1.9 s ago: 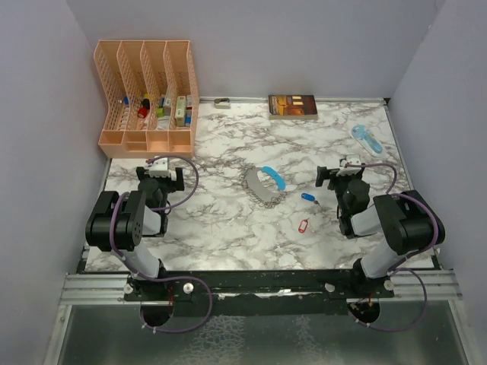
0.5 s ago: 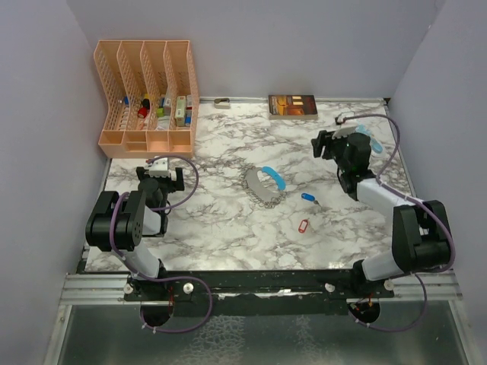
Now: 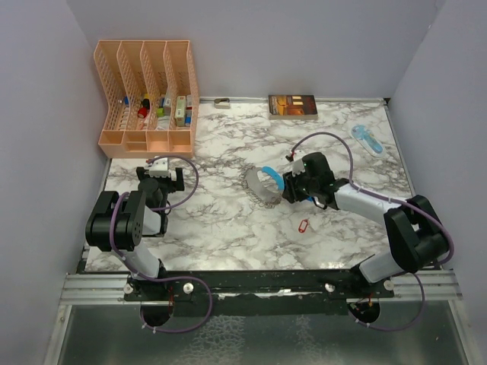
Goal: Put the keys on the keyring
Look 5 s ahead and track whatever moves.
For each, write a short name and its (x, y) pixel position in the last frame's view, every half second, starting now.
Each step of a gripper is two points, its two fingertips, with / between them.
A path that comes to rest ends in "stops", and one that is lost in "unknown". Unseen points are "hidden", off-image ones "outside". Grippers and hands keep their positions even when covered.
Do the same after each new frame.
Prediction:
robot's right gripper: (284, 195)/(291, 191) (284, 198)/(291, 194) (283, 191)/(288, 187) (283, 196)/(287, 193) (282, 198)/(285, 196) (282, 199)/(285, 197) (281, 198)/(284, 196) (282, 196)/(286, 192) (281, 195)/(285, 192) (281, 197)/(283, 196) (282, 185)/(283, 185)

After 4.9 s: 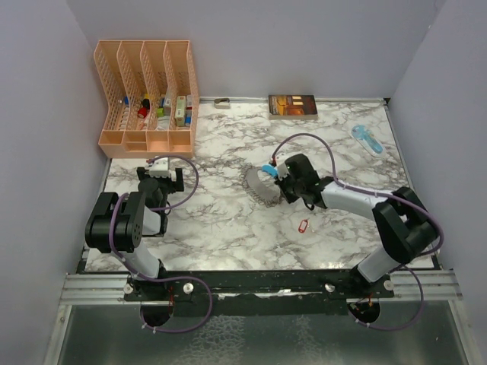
metal keyring holder with blue handle: (264, 185) (273, 173) (269, 185) (269, 184) (269, 183) (269, 184) (269, 187) (266, 190) (265, 191) (273, 190) (269, 193)
robot's left gripper: (155, 170)/(179, 171) (184, 119)/(203, 128) (244, 135)/(253, 149) (253, 141)/(256, 159) (259, 149)/(260, 166) (267, 160)/(264, 179) (267, 163)/(265, 177) (268, 166)/(266, 177) (269, 170)/(268, 176) (269, 174)/(269, 174) (268, 178)/(268, 179)
robot's right gripper: (282, 193)/(282, 193) (281, 172)/(282, 171) (271, 162)/(272, 161) (265, 170)/(266, 169) (264, 171)/(265, 170) (265, 170)/(265, 169) (265, 169)/(266, 168) (265, 169)/(266, 168) (265, 169)/(265, 168) (265, 169)/(266, 168) (269, 167)/(277, 155)

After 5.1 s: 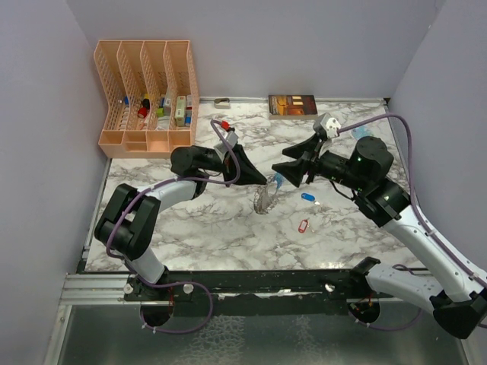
metal keyring holder with blue handle: (268, 194) (268, 186) (268, 177) (270, 147) (253, 158) (245, 165) (244, 171) (243, 174) (239, 167) stops
robot's left gripper: (267, 181)/(267, 181) (261, 194)/(261, 194) (266, 158)/(266, 158) (270, 123)/(270, 124) (258, 137)/(258, 138) (243, 145)/(244, 146) (245, 156)/(245, 156) (244, 161)/(244, 161) (242, 160)/(242, 161) (240, 150)/(240, 151) (238, 152)/(239, 153)
robot's right gripper: (273, 164)/(282, 151) (274, 185)/(279, 175) (277, 186)/(283, 176) (282, 184)/(290, 174) (284, 182)/(292, 172) (277, 180)/(286, 171) (282, 171)/(292, 162) (283, 174)/(292, 165) (289, 178)/(299, 174) (305, 203)/(316, 202) (312, 201)/(320, 200)

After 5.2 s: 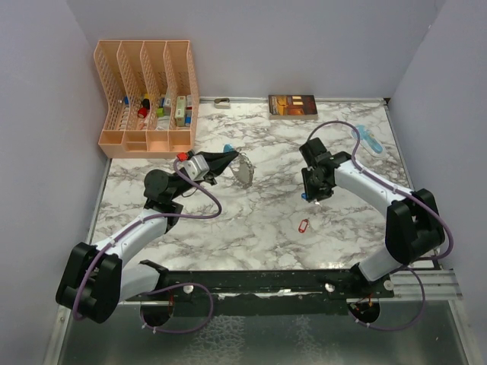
metal keyring holder with blue handle: (240, 166) (239, 164) (240, 165) (236, 164) (240, 166) (240, 165) (242, 168) (249, 177) (256, 178) stops
key with red tag: (304, 225) (304, 225) (304, 225) (304, 225) (304, 225) (305, 224) (299, 198) (287, 165) (276, 162) (267, 169) (266, 172)
robot's left gripper: (238, 152)/(238, 152) (238, 152)/(238, 152) (238, 152)/(238, 152) (238, 152)/(238, 152) (238, 152)/(238, 152) (238, 152)/(238, 152) (243, 157)/(243, 157) (252, 165)/(252, 166) (256, 162)/(256, 162) (259, 165)/(259, 165) (260, 167)/(260, 167)
robot's right gripper: (310, 200)/(318, 199) (303, 211)/(310, 211) (305, 218)/(313, 219) (304, 220)/(310, 220) (304, 219)/(308, 219) (308, 219)/(310, 219) (305, 196)/(307, 196) (286, 155)/(287, 154) (276, 153)/(277, 152) (265, 162)/(265, 161) (263, 164)/(263, 163)

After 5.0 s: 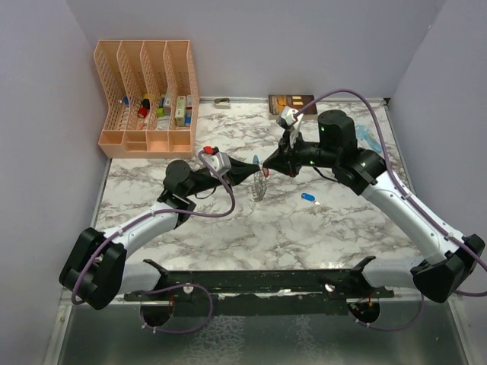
key with red tag: (266, 172) (276, 172) (274, 173) (267, 175) (263, 176) (263, 174) (264, 173) (264, 173) (267, 173) (266, 179) (266, 191)
robot's right gripper: (263, 164)/(264, 163) (281, 162)/(281, 161) (277, 166)/(278, 164) (266, 168)/(267, 167) (262, 171)/(263, 169) (262, 167)/(263, 166) (263, 165)/(264, 164) (264, 164)/(265, 163) (264, 167)/(265, 166) (267, 169)/(270, 164) (280, 161)/(284, 157)

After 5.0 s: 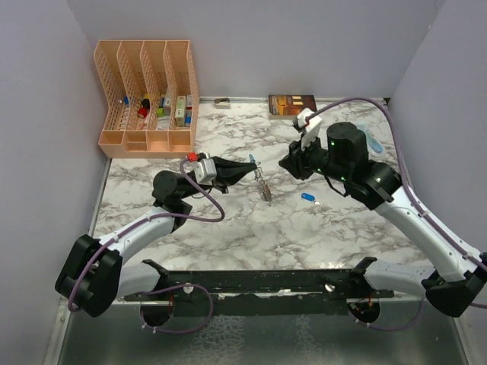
metal keyring holder with blue handle: (261, 179) (241, 172) (243, 174) (243, 176) (243, 176) (246, 176) (243, 175) (243, 175) (247, 175) stops
key with red tag: (266, 191) (267, 193) (267, 194) (267, 194) (267, 195) (268, 196) (269, 192) (268, 179) (267, 161) (261, 159) (255, 164)
robot's left gripper: (256, 164)/(256, 165) (246, 163)/(246, 163) (245, 163)/(245, 163) (244, 163)/(244, 163) (243, 162)/(243, 163) (243, 162)/(243, 163) (243, 163)/(243, 163) (244, 163)/(244, 164) (245, 163)/(245, 164) (249, 165)/(249, 166) (250, 163)/(250, 164)
robot's right gripper: (280, 161)/(284, 158) (273, 190)/(277, 186) (266, 194)/(270, 191) (264, 191)/(268, 187) (266, 194)/(268, 192) (267, 193)/(267, 193) (269, 186)/(270, 185) (273, 156)/(274, 155) (271, 148)/(272, 147) (263, 151)/(264, 150) (255, 156)/(256, 155)

